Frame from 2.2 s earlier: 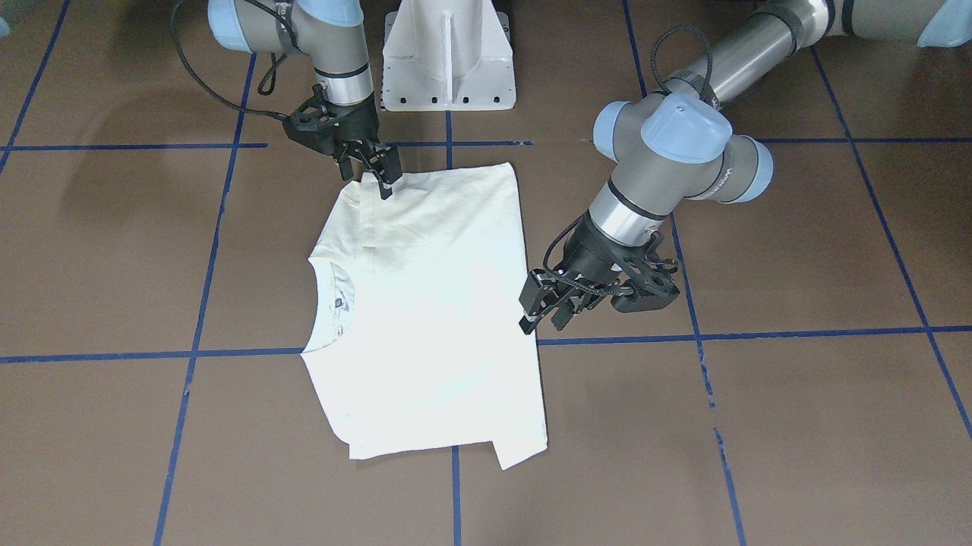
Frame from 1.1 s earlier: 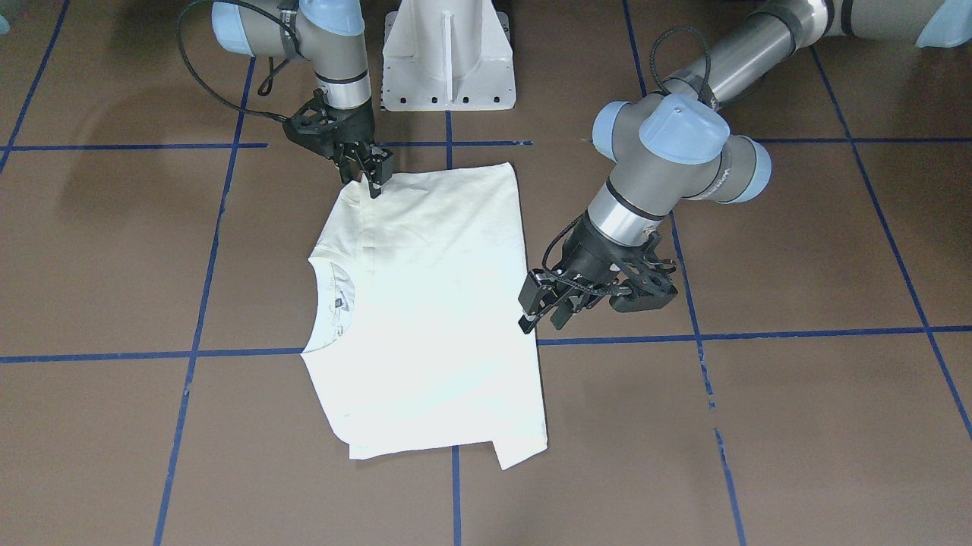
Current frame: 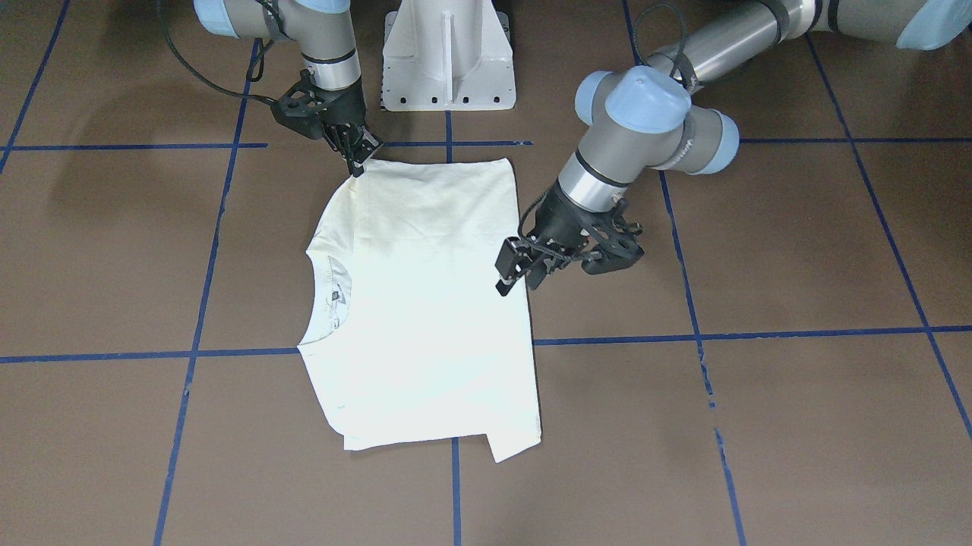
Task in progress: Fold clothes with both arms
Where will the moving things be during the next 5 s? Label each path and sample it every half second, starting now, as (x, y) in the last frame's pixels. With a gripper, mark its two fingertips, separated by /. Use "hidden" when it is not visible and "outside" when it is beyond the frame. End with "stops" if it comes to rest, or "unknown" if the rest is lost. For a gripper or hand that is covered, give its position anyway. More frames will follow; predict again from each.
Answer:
white t-shirt: (427, 308) (425, 304) (424, 301) (424, 300) (423, 295) (421, 266) (420, 251) (421, 269) (422, 288) (423, 299) (423, 306)
robot's left gripper: (528, 291)/(500, 296) (509, 201)/(484, 207) (515, 177)/(492, 185) (516, 171)/(496, 180) (509, 171)/(500, 175) (495, 150)/(495, 150) (493, 98)/(493, 99) (493, 171)/(492, 171) (507, 245)/(506, 245) (514, 297)/(514, 297) (536, 343)/(523, 345)
robot's right gripper: (358, 178)/(357, 177) (358, 171)/(357, 171) (359, 171)/(358, 170) (359, 171)/(358, 170) (359, 171)/(358, 170) (356, 157)/(355, 157) (342, 118)/(341, 118) (337, 190)/(336, 190) (335, 255)/(334, 254) (337, 299)/(336, 299) (331, 335)/(330, 334)

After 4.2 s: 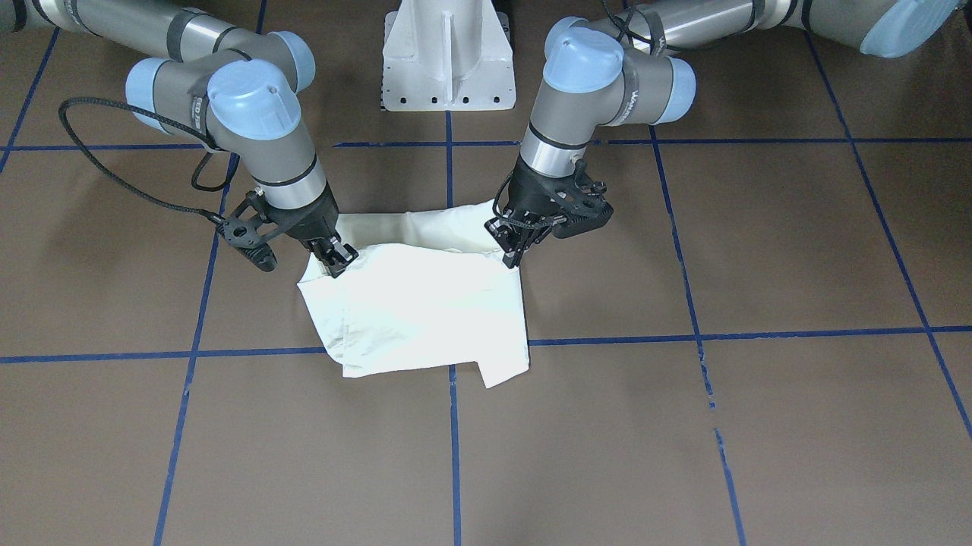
robot's left gripper: (509, 266)/(508, 266) (524, 327)/(521, 328) (548, 333)/(525, 337) (535, 314)/(535, 314) (511, 298)/(511, 298) (493, 242)/(492, 242) (496, 216)/(496, 216) (467, 244)/(467, 244) (456, 268)/(456, 268) (475, 255)/(474, 255) (500, 248)/(500, 248)
robot's right gripper: (338, 275)/(337, 274) (337, 321)/(337, 320) (329, 338)/(328, 337) (328, 339)/(327, 338) (330, 339)/(329, 338) (330, 339)/(329, 338) (331, 340)/(330, 339) (331, 357)/(298, 343) (325, 355)/(272, 333) (322, 350)/(269, 329) (319, 347)/(267, 326)

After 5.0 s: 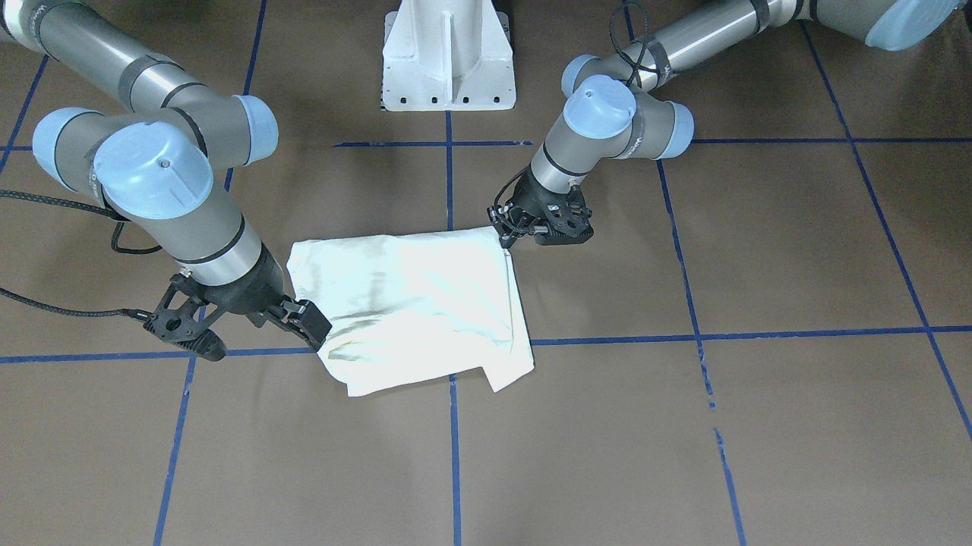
robot's left gripper: (502, 247)/(502, 247) (541, 226)/(541, 226) (684, 218)/(683, 218) (962, 212)/(957, 211) outside outside outside outside outside stops
robot's right gripper: (319, 347)/(266, 325) (254, 347)/(202, 325) (105, 329)/(35, 312) outside outside outside stops

